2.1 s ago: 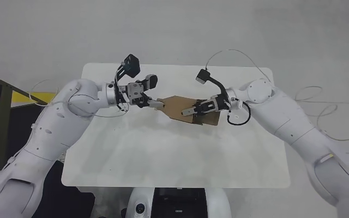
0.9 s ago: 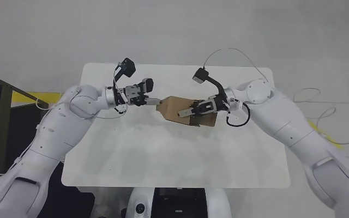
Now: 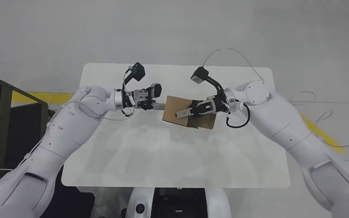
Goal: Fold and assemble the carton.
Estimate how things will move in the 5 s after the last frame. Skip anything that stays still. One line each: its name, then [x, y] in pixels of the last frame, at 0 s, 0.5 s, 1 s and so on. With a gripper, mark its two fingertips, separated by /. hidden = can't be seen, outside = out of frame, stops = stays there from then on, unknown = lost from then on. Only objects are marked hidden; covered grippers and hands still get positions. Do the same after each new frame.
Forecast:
brown cardboard carton: [188, 112] [188, 112] [188, 113] [190, 115] [191, 120] [188, 124] [184, 126] [183, 125] stops
robot's left gripper: [161, 89]/[167, 108] [165, 91]/[169, 109] [168, 91]/[172, 110] [155, 80]/[160, 100] [150, 75]/[156, 103] [153, 82]/[159, 112] [155, 87]/[159, 118] [155, 91]/[156, 124] [157, 94]/[159, 128] [157, 94]/[160, 127] [161, 107]/[164, 140]
robot's right gripper: [176, 115]/[176, 115] [175, 115]/[175, 115] [175, 116]/[175, 116] [179, 117]/[179, 117] [178, 120]/[178, 120] [174, 125]/[174, 125] [172, 120]/[178, 127] [177, 112]/[183, 121] [190, 110]/[189, 114] stops

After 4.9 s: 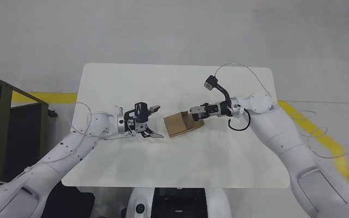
robot's left gripper: [159, 106]/[163, 138] [166, 108]/[169, 139] [158, 98]/[164, 128] [163, 101]/[161, 132] [166, 101]/[163, 132] [166, 102]/[163, 132] [168, 102]/[166, 132] [170, 102]/[166, 132] [172, 103]/[168, 131] [173, 105]/[169, 130] [173, 105]/[169, 129]
robot's right gripper: [192, 110]/[190, 114] [192, 110]/[190, 114] [192, 110]/[190, 114] [191, 111]/[190, 115] [191, 113]/[192, 119] [191, 113]/[192, 119] [191, 126]/[192, 128] [190, 130]/[191, 132] [190, 131]/[191, 132] [192, 134]/[192, 135] [188, 135]/[188, 135]

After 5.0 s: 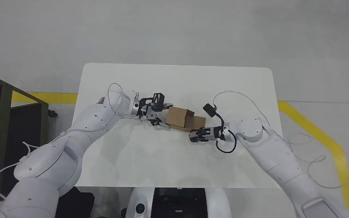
robot's right gripper: [188, 135]/[188, 135] [188, 128]/[188, 128] [183, 124]/[183, 124] [181, 123]/[181, 123] [191, 117]/[191, 117] [194, 114]/[194, 114] [187, 119]/[187, 119] [181, 118]/[181, 118] [185, 117]/[185, 117] [192, 125]/[192, 125] [184, 122]/[184, 122]

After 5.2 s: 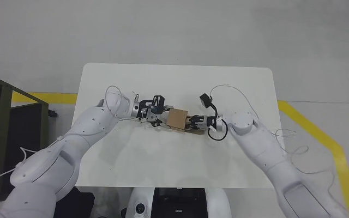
robot's right gripper: [181, 121]/[181, 122] [178, 121]/[178, 121] [195, 113]/[195, 113] [208, 124]/[208, 124] [197, 124]/[197, 124] [191, 121]/[191, 122] [189, 120]/[191, 121] [192, 118]/[194, 120] [192, 119]/[194, 121] [190, 120]/[192, 121] [188, 120]/[190, 122]

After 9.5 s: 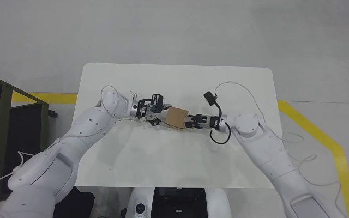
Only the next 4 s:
robot's left gripper: [172, 107]/[170, 127] [171, 106]/[169, 127] [171, 106]/[169, 127] [171, 105]/[169, 127] [169, 101]/[166, 131] [146, 78]/[152, 108] [123, 60]/[136, 84] [116, 53]/[130, 78] unknown
robot's right gripper: [183, 119]/[184, 120] [185, 118]/[188, 121] [187, 120]/[187, 120] [184, 119]/[184, 119] [190, 113]/[196, 120] [206, 100]/[212, 104] [230, 82]/[237, 86] [245, 75]/[252, 79] unknown

